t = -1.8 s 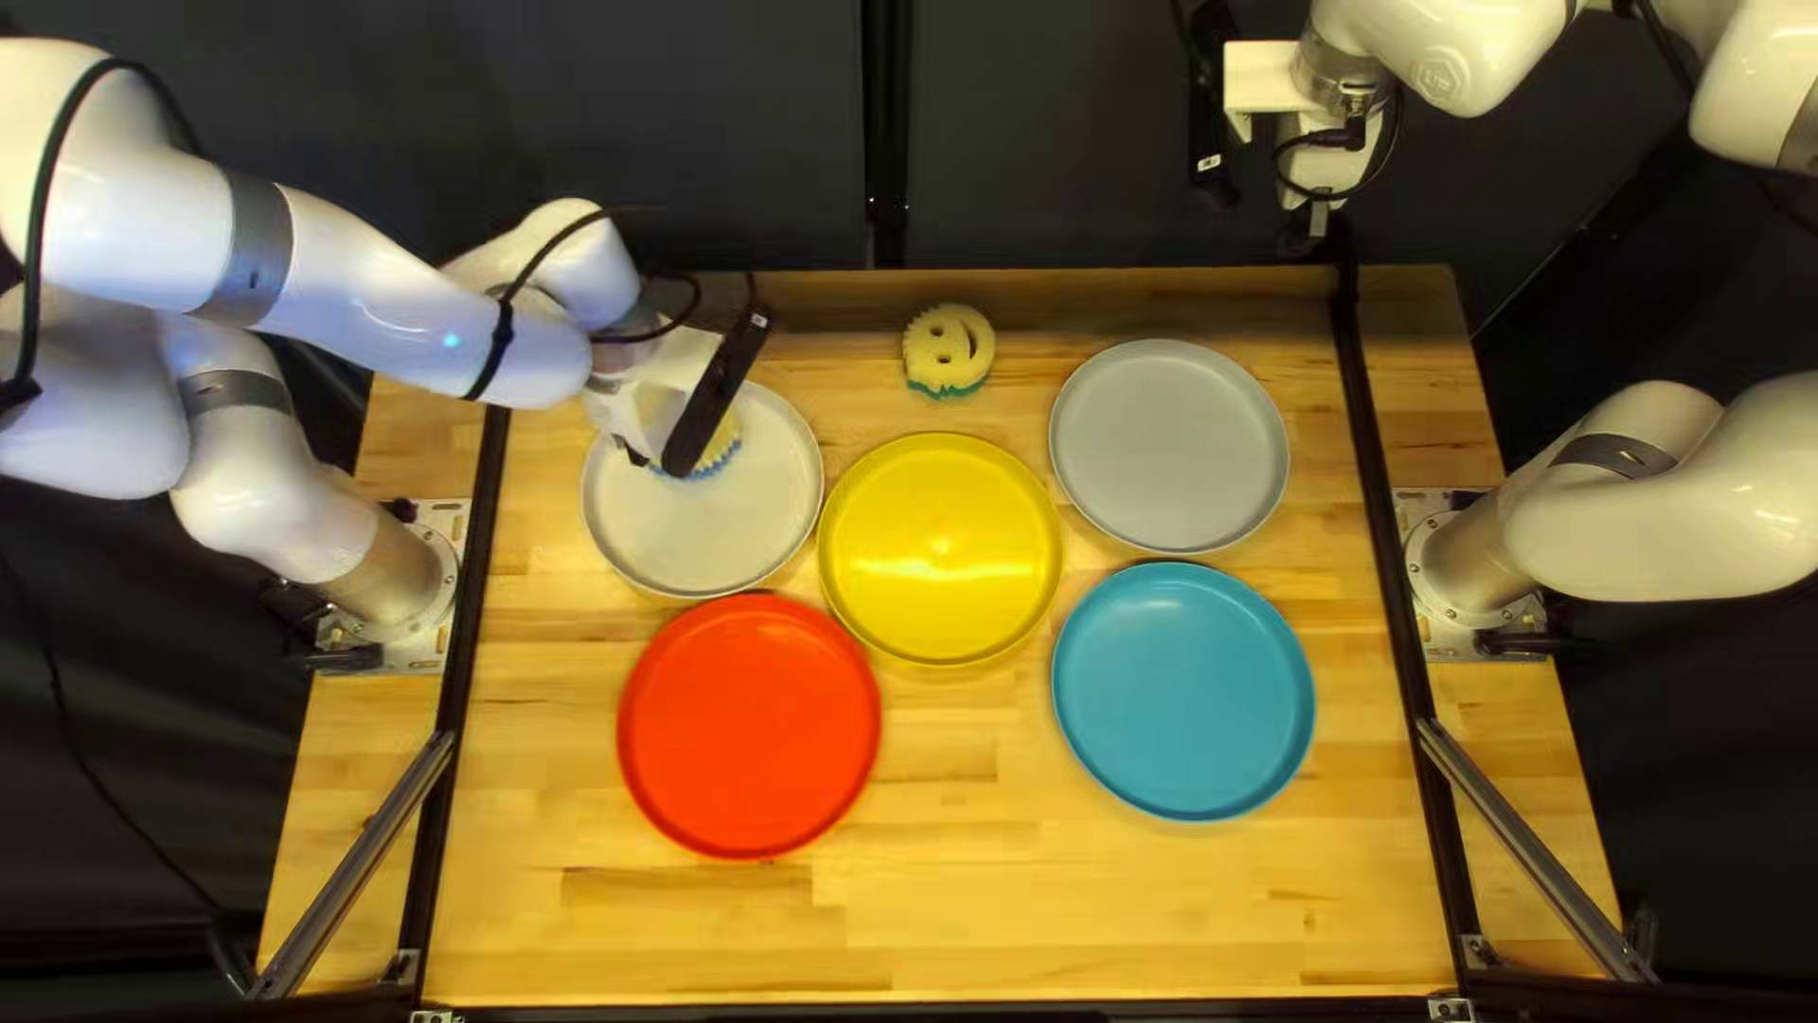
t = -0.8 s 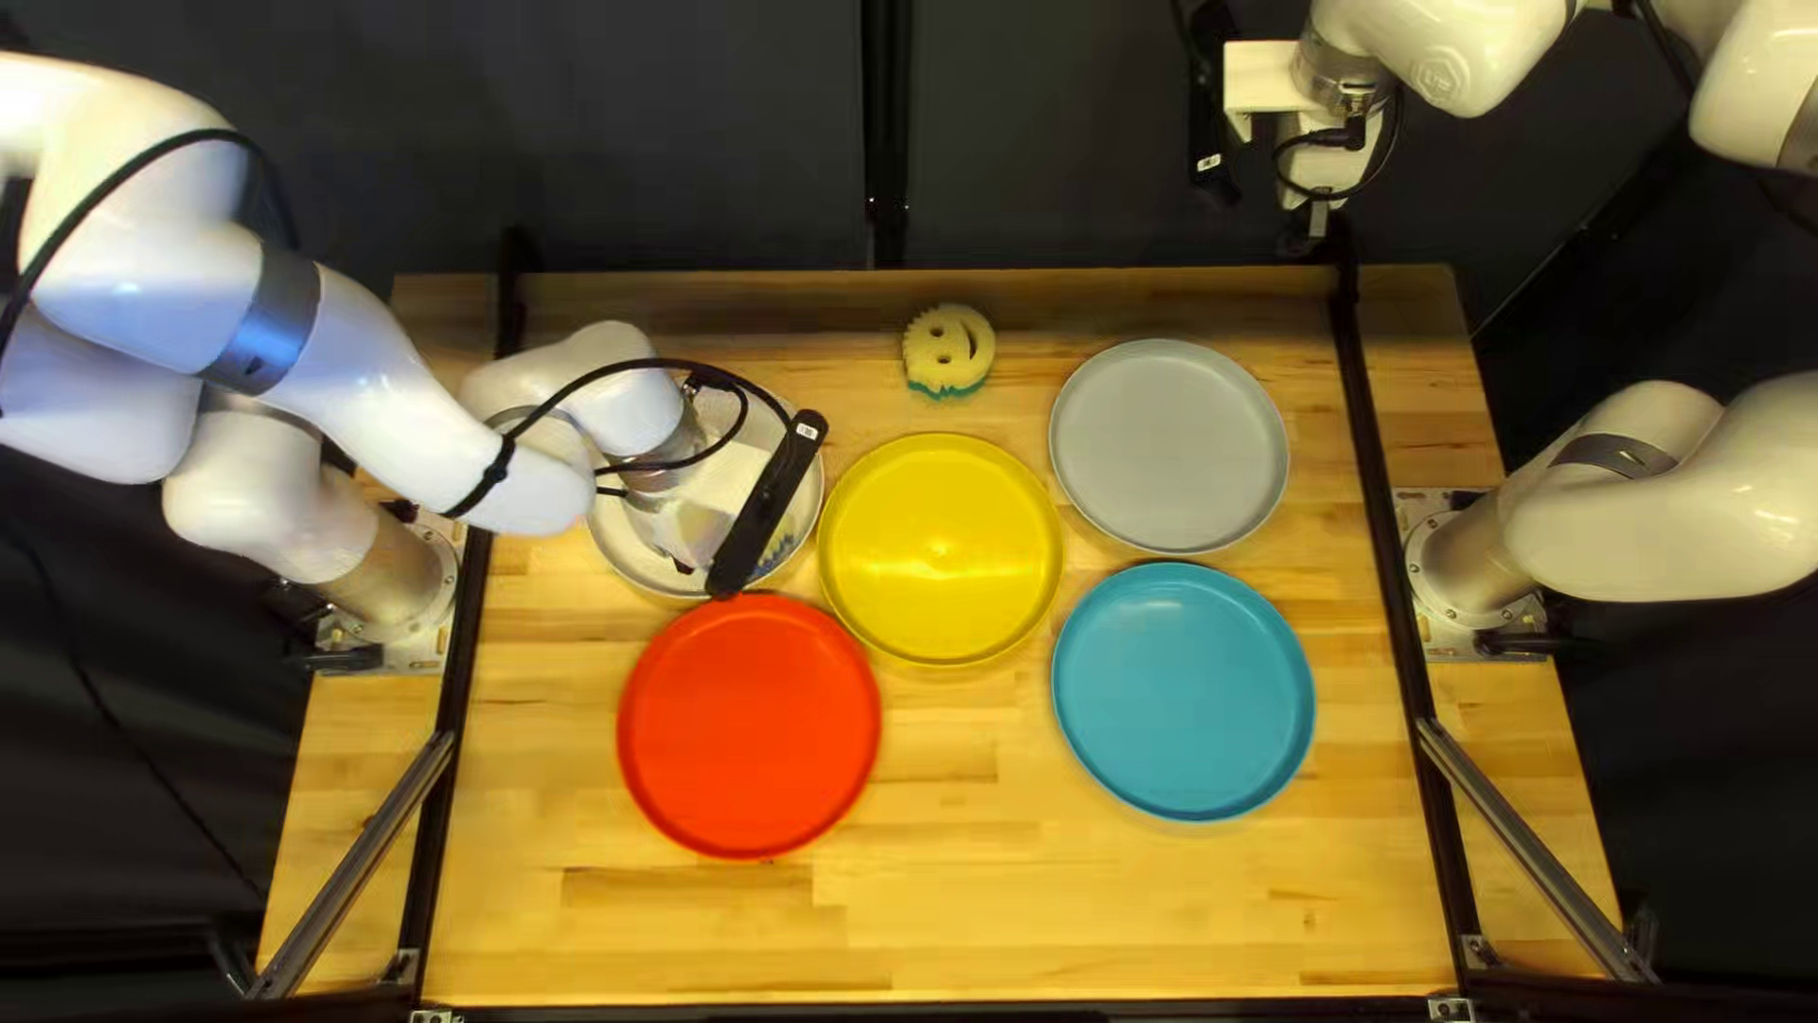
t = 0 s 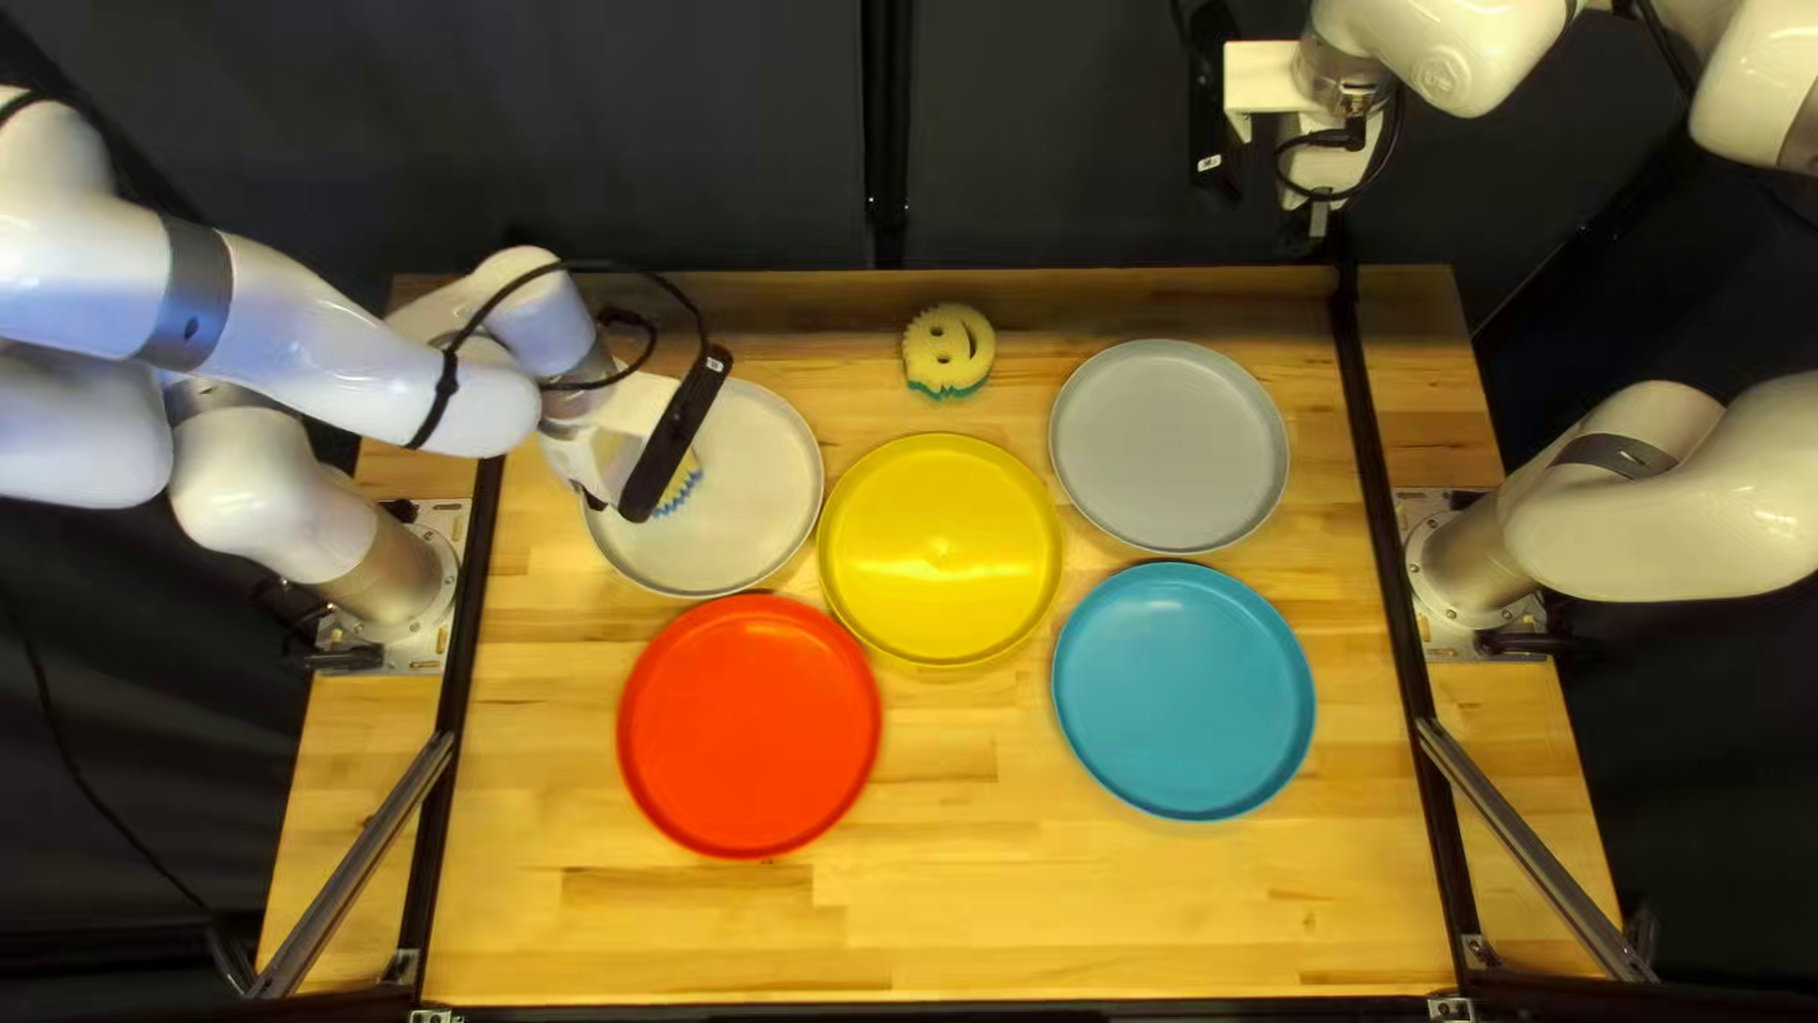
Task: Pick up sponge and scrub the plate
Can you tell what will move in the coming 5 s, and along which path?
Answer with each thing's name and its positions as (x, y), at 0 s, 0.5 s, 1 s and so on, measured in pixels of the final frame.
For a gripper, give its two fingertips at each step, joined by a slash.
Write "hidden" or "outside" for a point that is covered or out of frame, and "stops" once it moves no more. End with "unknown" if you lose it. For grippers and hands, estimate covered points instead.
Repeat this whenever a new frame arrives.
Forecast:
yellow and blue sponge: (659, 477) (728, 536) (683, 510) (687, 520) (709, 527) (675, 484) (679, 485) (714, 495) (739, 484) (759, 490) (771, 486)
robot's left gripper: (638, 500)/(638, 500) (716, 566)/(716, 566) (668, 531)/(668, 531) (648, 537)/(648, 537) (698, 562)/(698, 562) (649, 500)/(649, 500) (646, 495)/(646, 495) (721, 552)/(721, 552) (710, 492)/(710, 492) (717, 484)/(717, 484) (750, 511)/(750, 511)

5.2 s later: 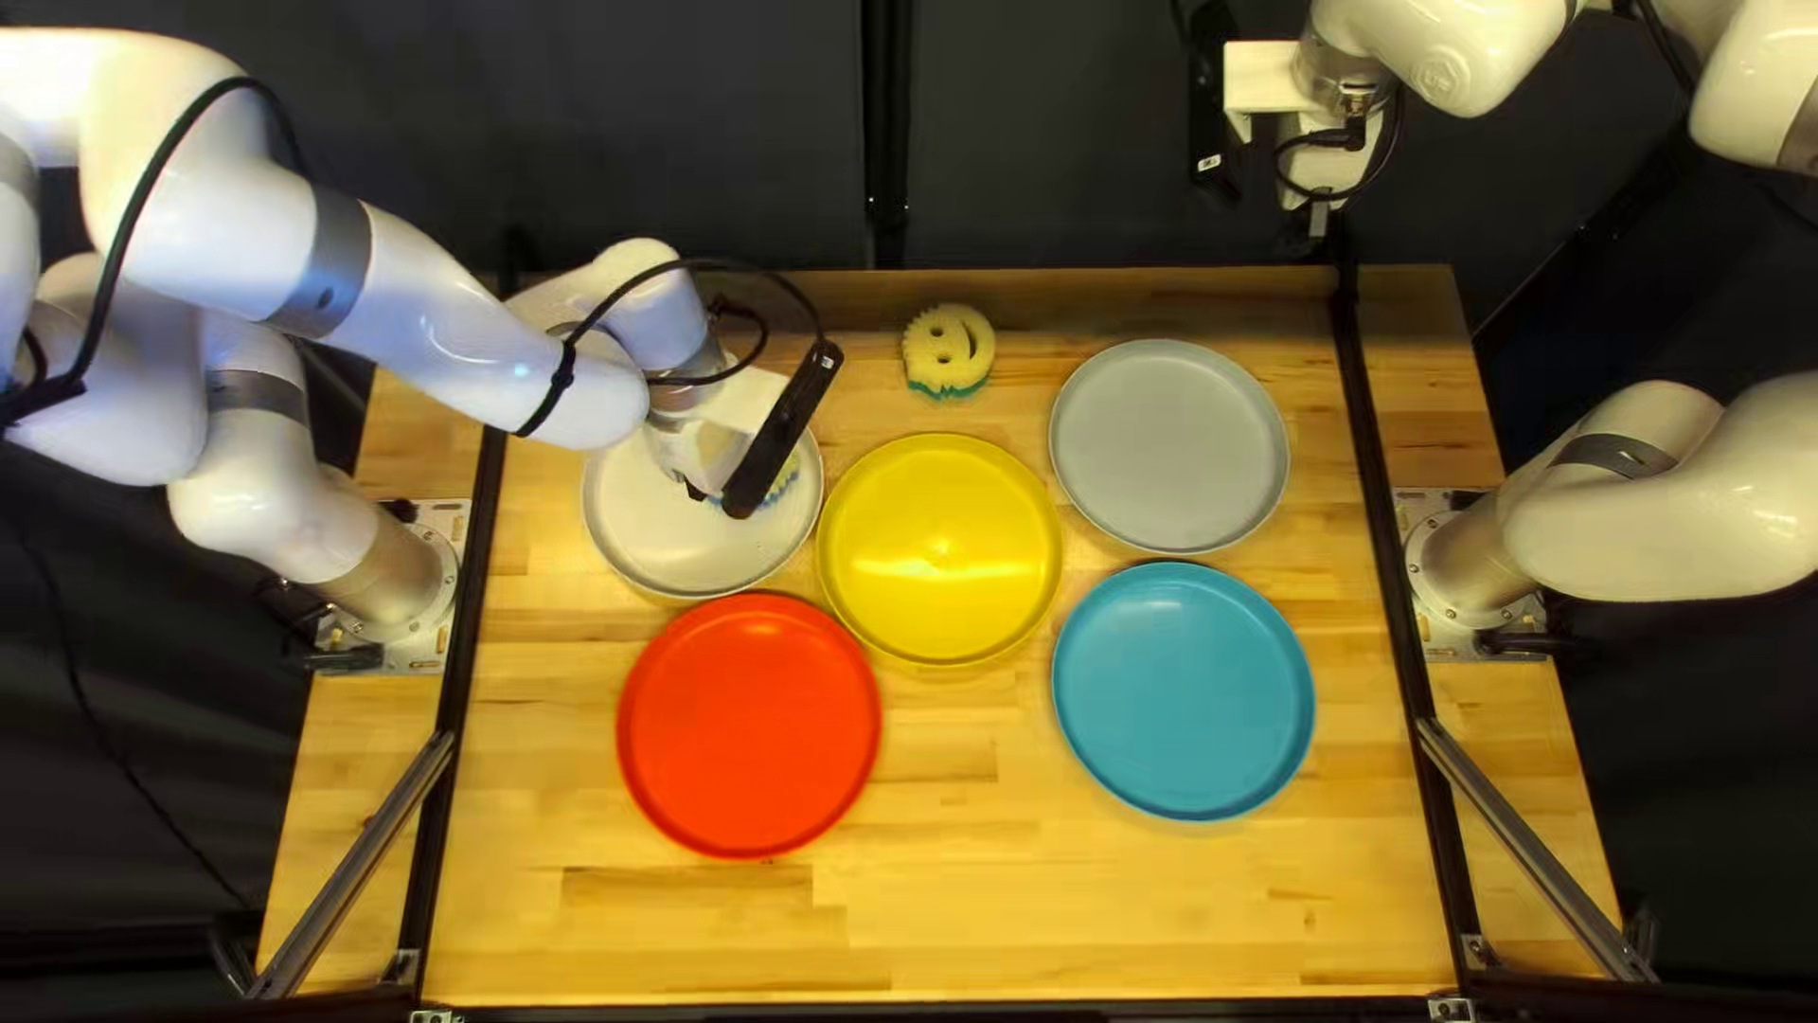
yellow and blue sponge: (758, 466) (734, 460) (740, 475) (717, 477) (713, 454) (754, 479) (798, 514) (883, 583) (914, 591) (894, 532) (911, 556)
robot's left gripper: (736, 490)/(736, 490) (695, 475)/(695, 475) (738, 515)/(738, 515) (694, 502)/(694, 502) (686, 475)/(686, 475) (734, 502)/(734, 502) (772, 528)/(772, 528) (864, 601)/(864, 601) (893, 610)/(893, 610) (867, 542)/(867, 542) (889, 591)/(889, 591)

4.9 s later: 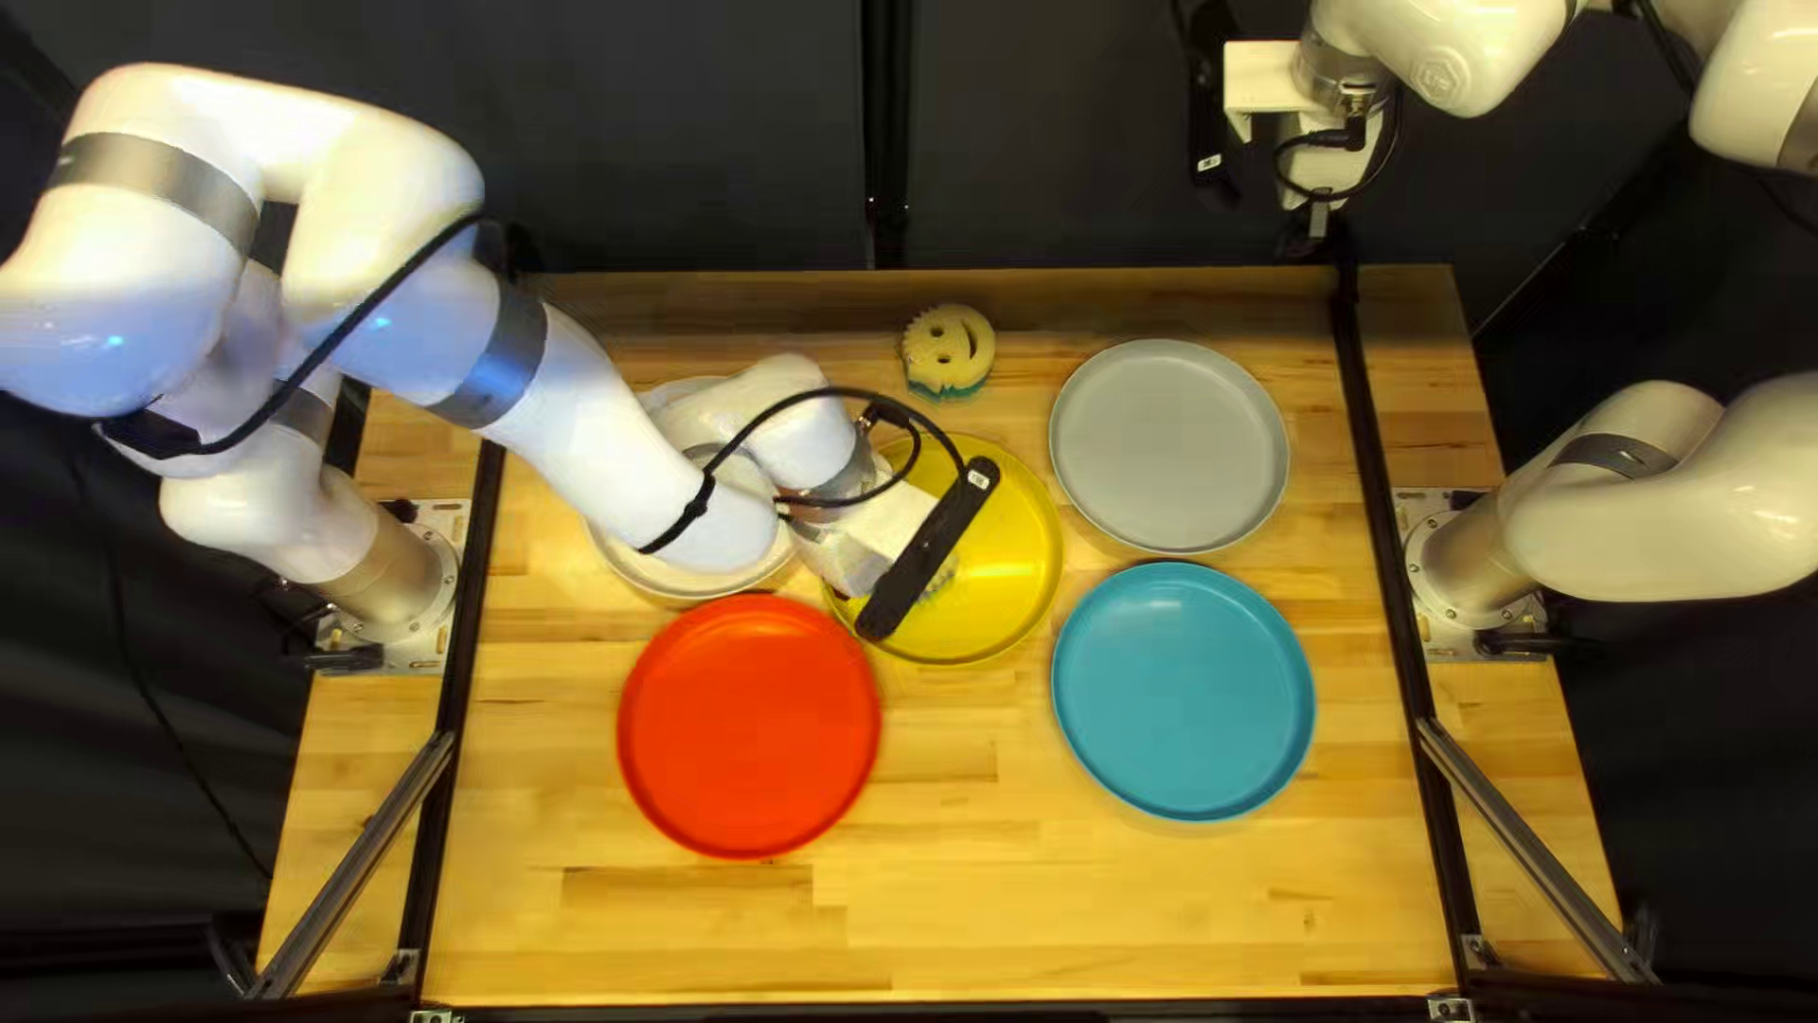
yellow and blue sponge: (909, 560) (919, 539) (929, 517) (929, 552) (929, 585) (949, 542) (929, 561) (941, 578) (960, 578) (918, 576) (897, 567)
robot's left gripper: (886, 579)/(886, 579) (897, 609)/(897, 609) (904, 541)/(904, 541) (905, 572)/(905, 572) (906, 610)/(906, 610) (932, 528)/(932, 528) (900, 594)/(900, 594) (915, 598)/(915, 598) (960, 602)/(960, 602) (877, 595)/(877, 595) (921, 579)/(921, 579)

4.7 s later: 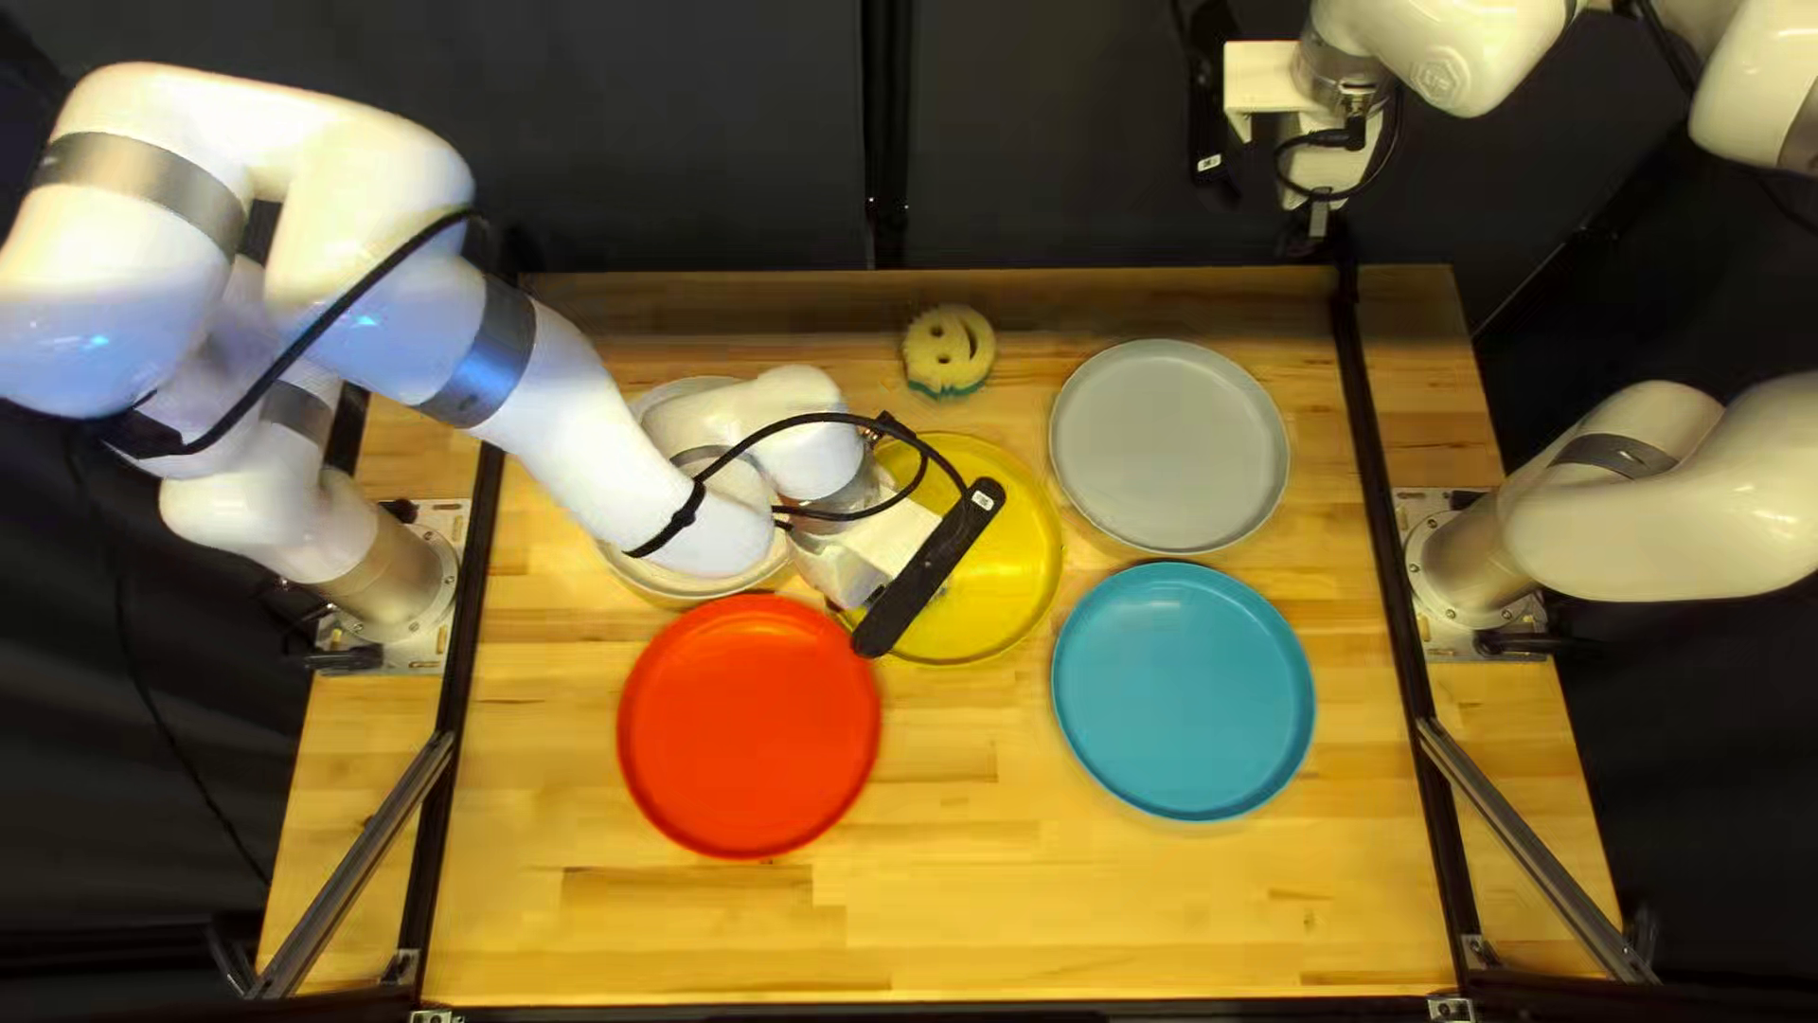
yellow and blue sponge: (900, 574) (895, 563) (889, 552) (884, 540) (900, 522) (907, 544) (910, 559) (926, 537) (923, 567) (947, 540) (962, 528)
robot's left gripper: (877, 594)/(877, 594) (940, 554)/(940, 554) (934, 540)/(934, 540) (858, 562)/(858, 562) (888, 522)/(888, 522) (876, 582)/(876, 582) (895, 563)/(895, 563) (916, 524)/(916, 524) (887, 611)/(887, 611) (927, 569)/(927, 569) (948, 539)/(948, 539)

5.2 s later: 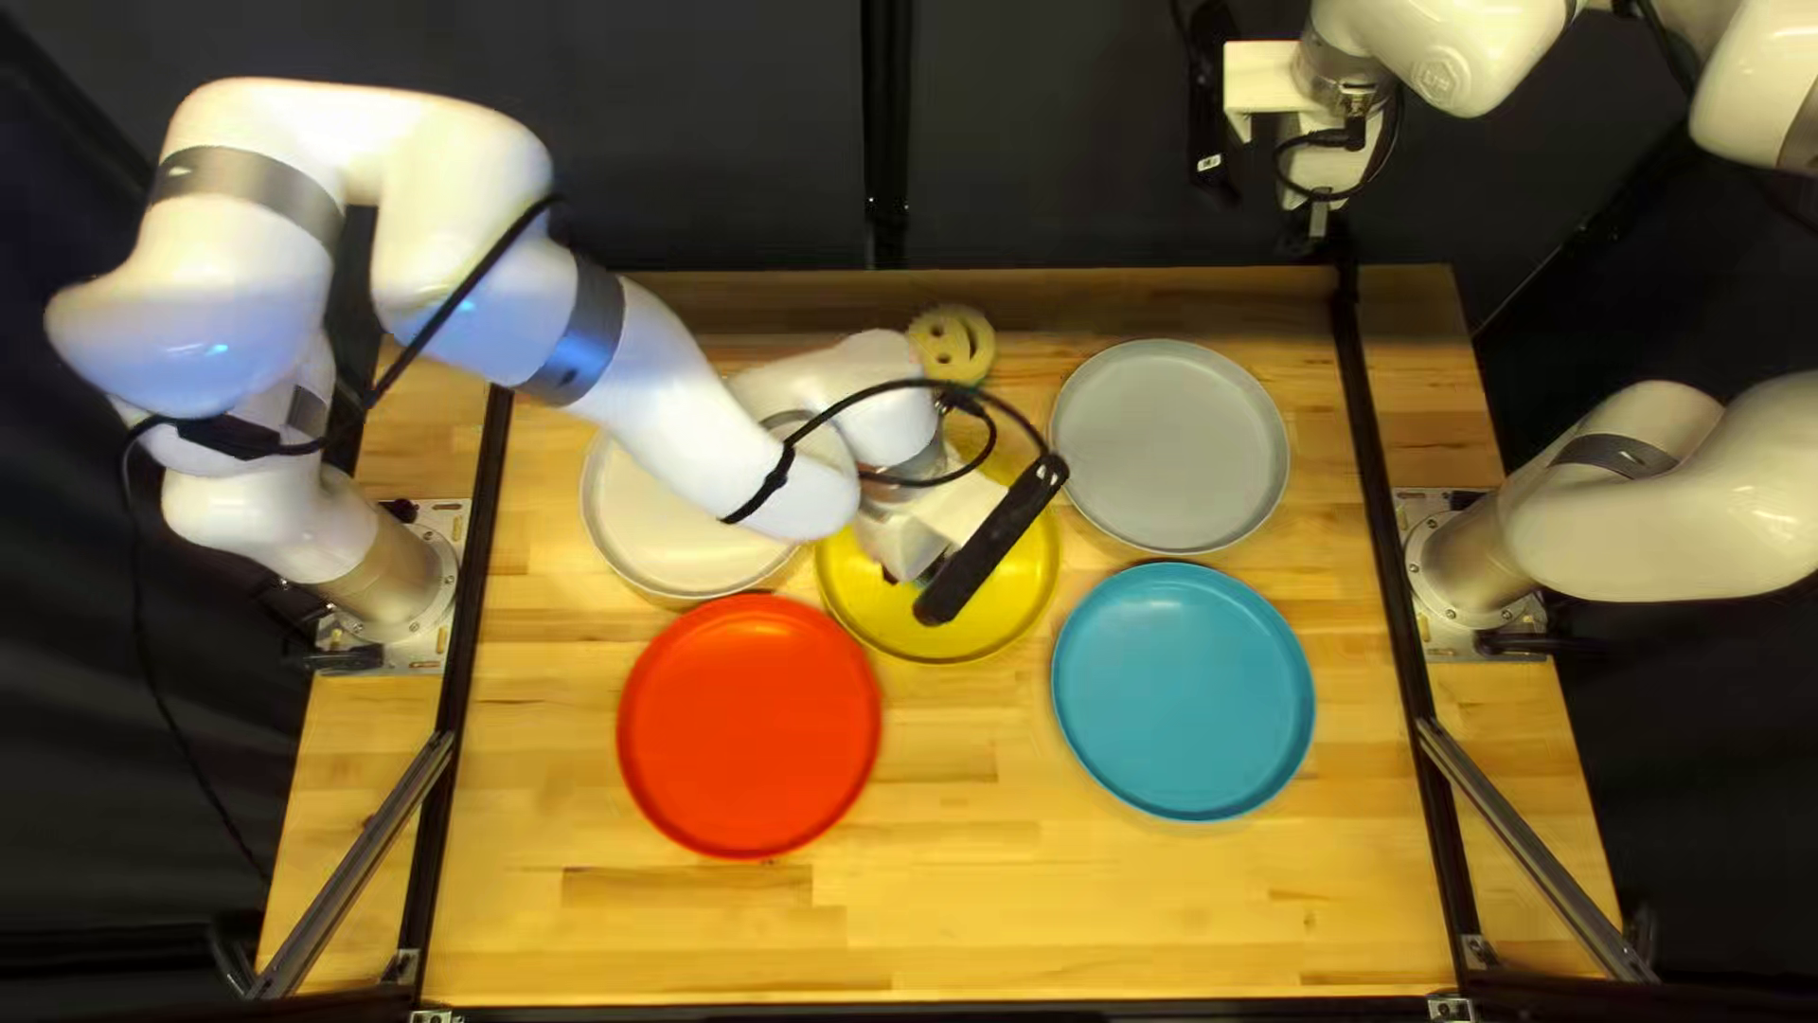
yellow and blue sponge: (957, 546) (975, 560) (993, 574) (989, 572) (977, 566) (966, 560) (939, 562) (923, 570) (987, 558) (949, 567) (902, 566)
robot's left gripper: (929, 570)/(929, 570) (890, 615)/(890, 615) (966, 601)/(966, 601) (942, 611)/(942, 611) (875, 614)/(875, 614) (943, 589)/(943, 589) (922, 583)/(922, 583) (881, 596)/(881, 596) (970, 583)/(970, 583) (928, 589)/(928, 589) (864, 590)/(864, 590)

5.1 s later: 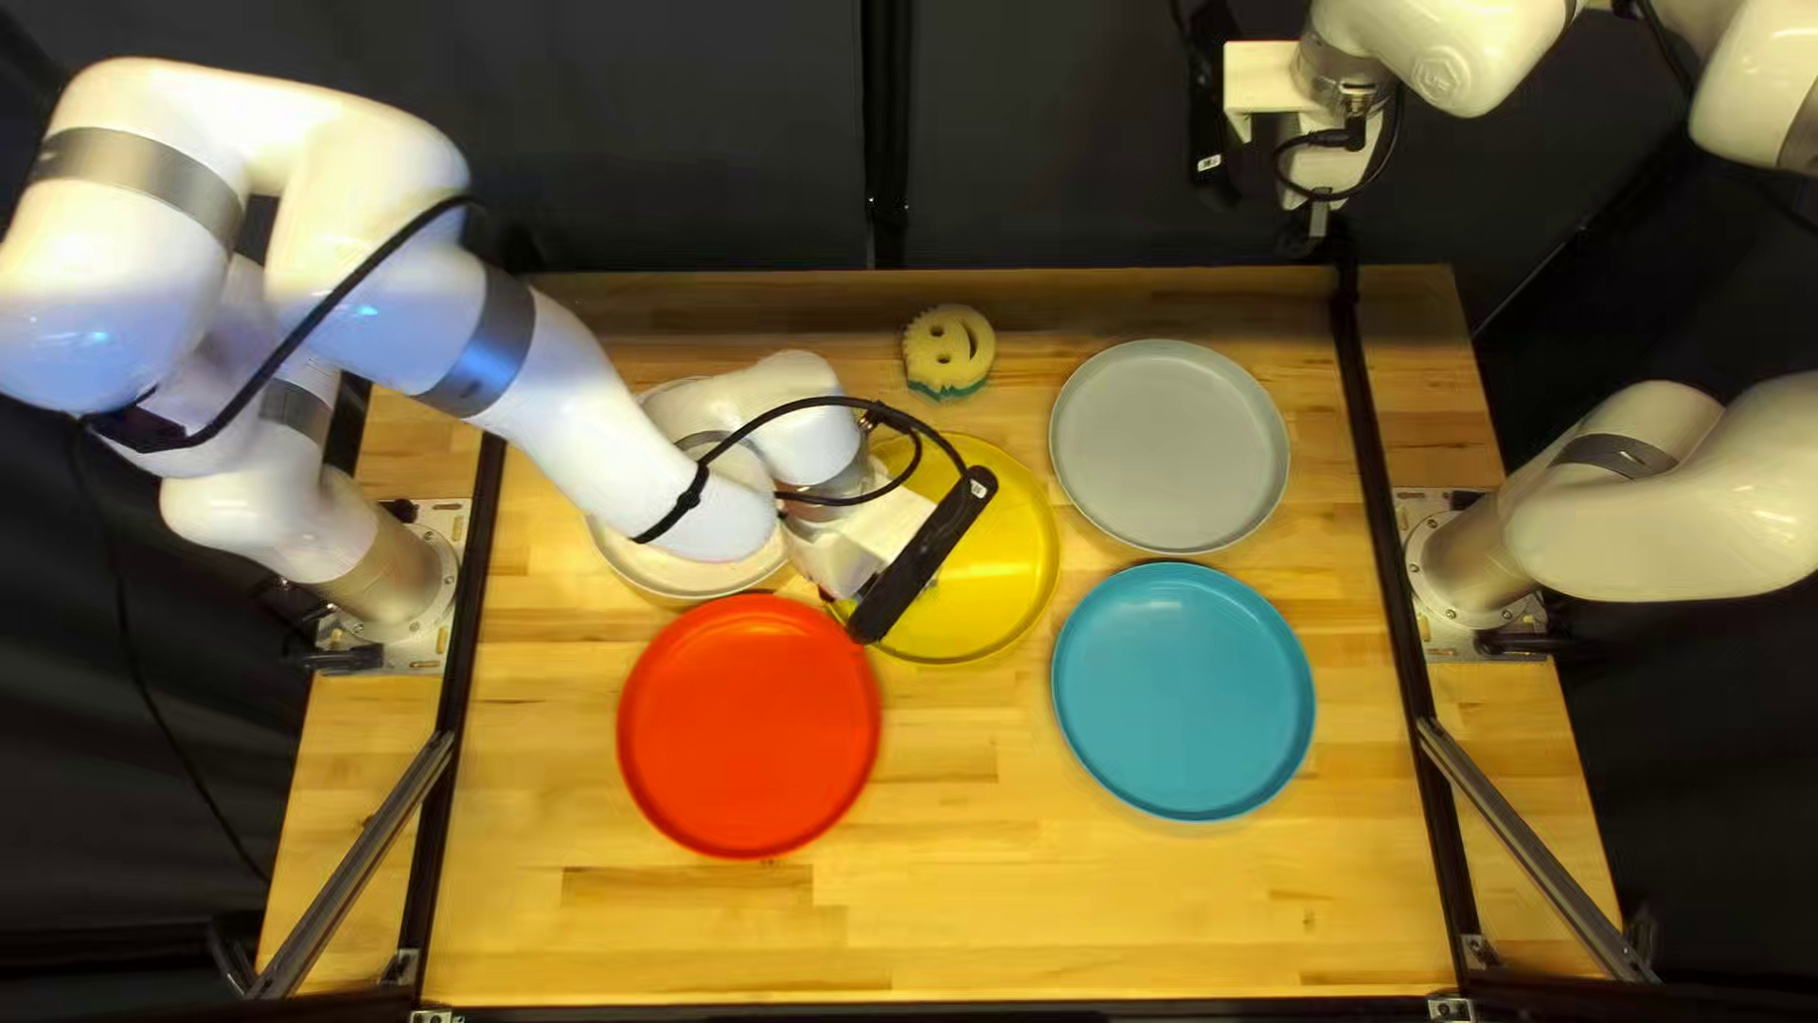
yellow and blue sponge: (895, 566) (925, 548) (928, 534) (923, 517) (938, 501) (942, 504) (960, 521) (940, 564) (923, 580) (932, 660) (940, 778)
robot's left gripper: (868, 588)/(868, 588) (964, 564)/(964, 564) (911, 562)/(911, 562) (876, 549)/(876, 549) (937, 522)/(937, 522) (869, 533)/(869, 533) (931, 542)/(931, 542) (927, 586)/(927, 586) (884, 606)/(884, 606) (903, 618)/(903, 618) (947, 774)/(947, 774)

